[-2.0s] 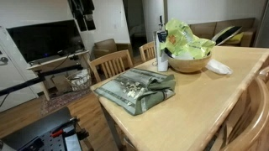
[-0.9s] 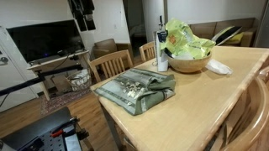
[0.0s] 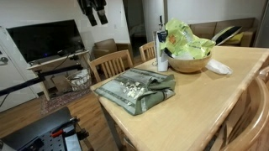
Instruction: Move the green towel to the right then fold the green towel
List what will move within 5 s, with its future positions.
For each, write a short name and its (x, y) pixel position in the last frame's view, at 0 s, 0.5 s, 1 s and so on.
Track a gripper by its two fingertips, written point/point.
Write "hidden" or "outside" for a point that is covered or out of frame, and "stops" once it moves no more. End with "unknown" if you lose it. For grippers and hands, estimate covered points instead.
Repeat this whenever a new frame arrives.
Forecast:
gripper: (105, 23)/(96, 25) (121, 31)/(110, 32) (132, 44)/(121, 45) (136, 50)/(124, 51) (137, 55)/(126, 55) (149, 66)/(140, 66) (157, 75)/(148, 72) (164, 80)/(154, 75) (167, 81)/(157, 77) (167, 85)/(157, 80) (172, 93)/(162, 86)

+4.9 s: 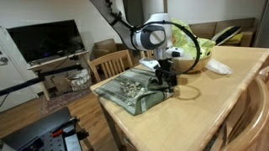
green striped towel: (137, 89) (137, 89) (137, 89) (141, 91) (148, 92) (157, 95) (162, 97) stops
pile of popcorn: (133, 90) (133, 90) (134, 90) (138, 91) (144, 93) (151, 96) (156, 97) stops
gripper: (171, 92)/(161, 85) (174, 96)/(165, 89) (174, 93)/(170, 90) (183, 93)/(183, 92) (193, 102)/(192, 101) (207, 108)/(207, 108) (214, 112)/(213, 110) (211, 106)/(203, 99) (208, 89)/(197, 81) (187, 78)/(177, 74) (167, 77)/(157, 76)

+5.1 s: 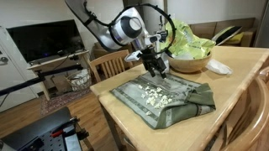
gripper: (164, 77)/(154, 76) (153, 80)/(143, 81) (150, 82)/(140, 82) (138, 82)/(128, 83) (131, 84)/(120, 86) (126, 87)/(115, 89) (124, 87)/(112, 89) (122, 90)/(109, 91) (124, 89)/(112, 92) (123, 89)/(111, 92) (122, 88)/(110, 91)

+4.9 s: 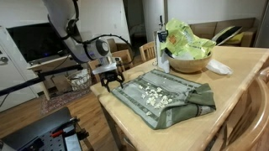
green striped towel: (164, 98) (164, 98) (164, 98) (164, 98) (164, 98) (163, 97) (158, 97) stops
pile of popcorn: (157, 97) (157, 97) (157, 97) (157, 97) (157, 97) (155, 97) (150, 97) stops
gripper: (122, 88)/(110, 91) (119, 88)/(107, 91) (120, 88)/(107, 90) (122, 89)/(109, 91) (121, 90)/(109, 92) (121, 91)/(108, 92) (115, 92)/(110, 93) (114, 93)/(114, 93) (123, 92)/(123, 92) (127, 91)/(127, 91) (128, 94)/(121, 94)

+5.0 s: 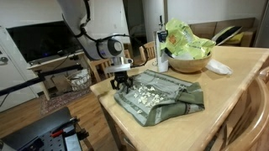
green striped towel: (157, 96) (151, 96) stops
pile of popcorn: (148, 96) (141, 96) stops
gripper: (128, 94)/(121, 94) (118, 97)/(118, 97) (120, 93)/(120, 93) (121, 91)/(121, 91) (121, 91)/(121, 91) (126, 91)/(126, 91) (134, 93)/(131, 93) (138, 92)/(127, 92) (139, 90)/(125, 91) (135, 90)/(122, 91) (131, 92)/(124, 92)

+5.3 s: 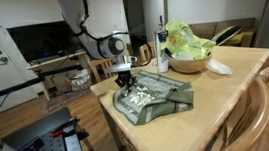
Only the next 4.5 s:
green striped towel: (150, 96) (151, 96) (151, 96) (151, 96) (153, 97) (154, 97) (155, 97) (159, 97) (162, 97) (163, 97)
pile of popcorn: (140, 96) (141, 96) (141, 96) (141, 96) (142, 97) (144, 97) (144, 98) (145, 100) (143, 106) (142, 109)
gripper: (130, 92)/(127, 93) (131, 91)/(131, 91) (134, 88)/(133, 88) (134, 88)/(133, 88) (140, 87)/(139, 87) (146, 84)/(145, 84) (146, 84)/(146, 84) (152, 83)/(151, 83) (163, 82)/(162, 82) (169, 85)/(168, 85)

